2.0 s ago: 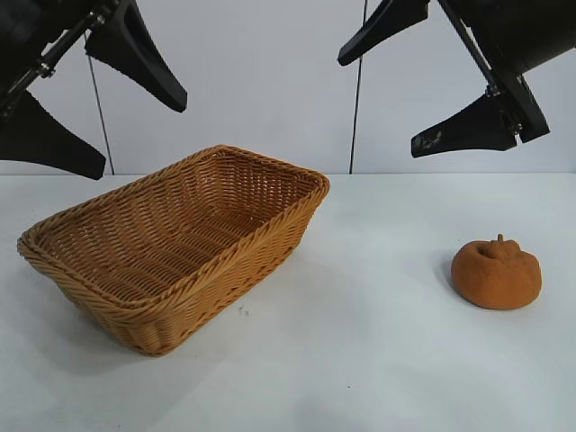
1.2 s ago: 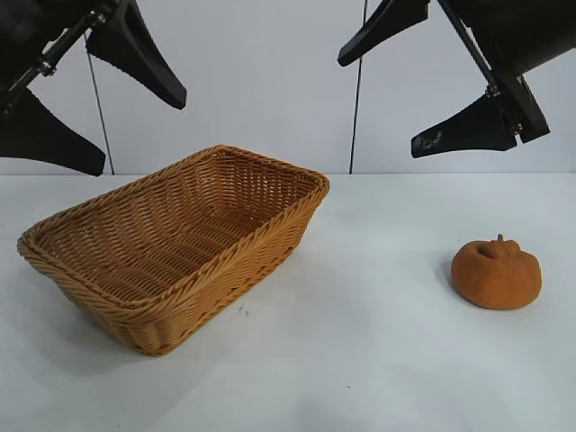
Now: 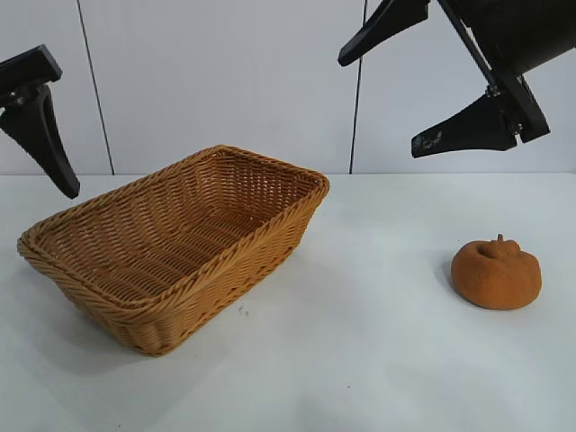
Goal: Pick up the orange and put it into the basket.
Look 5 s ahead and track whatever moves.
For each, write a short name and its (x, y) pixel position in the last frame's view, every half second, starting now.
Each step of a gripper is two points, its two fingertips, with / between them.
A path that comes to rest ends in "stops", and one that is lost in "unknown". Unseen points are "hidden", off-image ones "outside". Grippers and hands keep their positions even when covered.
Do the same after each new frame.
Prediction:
woven wicker basket: (174, 248) (174, 248) (174, 248) (176, 248) (223, 243) (245, 225) (250, 256) (253, 264) stops
left gripper: (74, 196)/(0, 250) (95, 197)/(0, 259) (105, 259)/(13, 324) (117, 294)/(74, 330) (115, 274)/(97, 289) (126, 231)/(102, 228) (130, 252)/(98, 249) (160, 259)/(85, 277) (118, 208)/(53, 231) (3, 167)/(0, 185) outside

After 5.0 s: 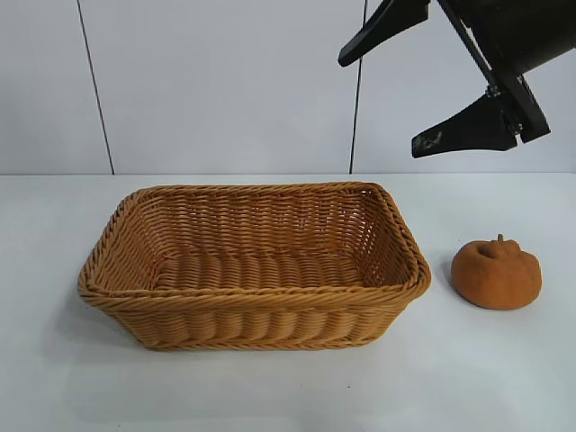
orange plush fruit: (496, 274) (496, 274) (496, 274) (496, 274) (496, 274) (496, 274) (499, 244) (509, 170) (510, 102) (330, 96) (256, 211)
right gripper: (341, 62)/(414, 150) (340, 63)/(413, 152) (342, 62)/(416, 149) (377, 52)/(462, 112) (474, 98)/(571, 129) (477, 200)/(569, 230) (477, 232)/(553, 258) (500, 163)/(539, 172) (507, 98)/(527, 97) (328, 95)/(351, 93) (252, 212)/(276, 206)

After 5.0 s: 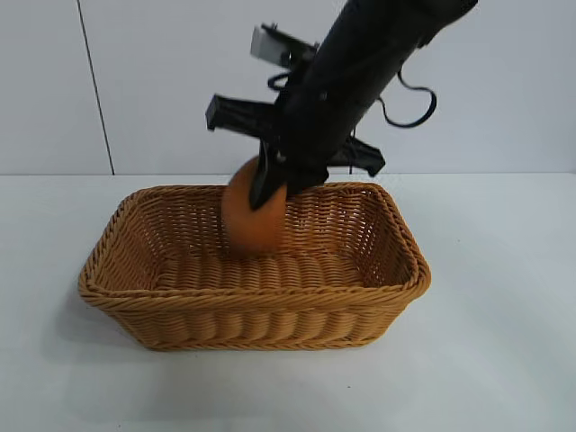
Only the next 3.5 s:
orange plush fruit: (255, 206) (265, 263) stops
right gripper: (254, 208)/(274, 202) (230, 248)/(303, 251) (258, 164)/(351, 161) (344, 112)/(432, 105) (512, 106)/(574, 105) (548, 157)/(574, 162) outside outside

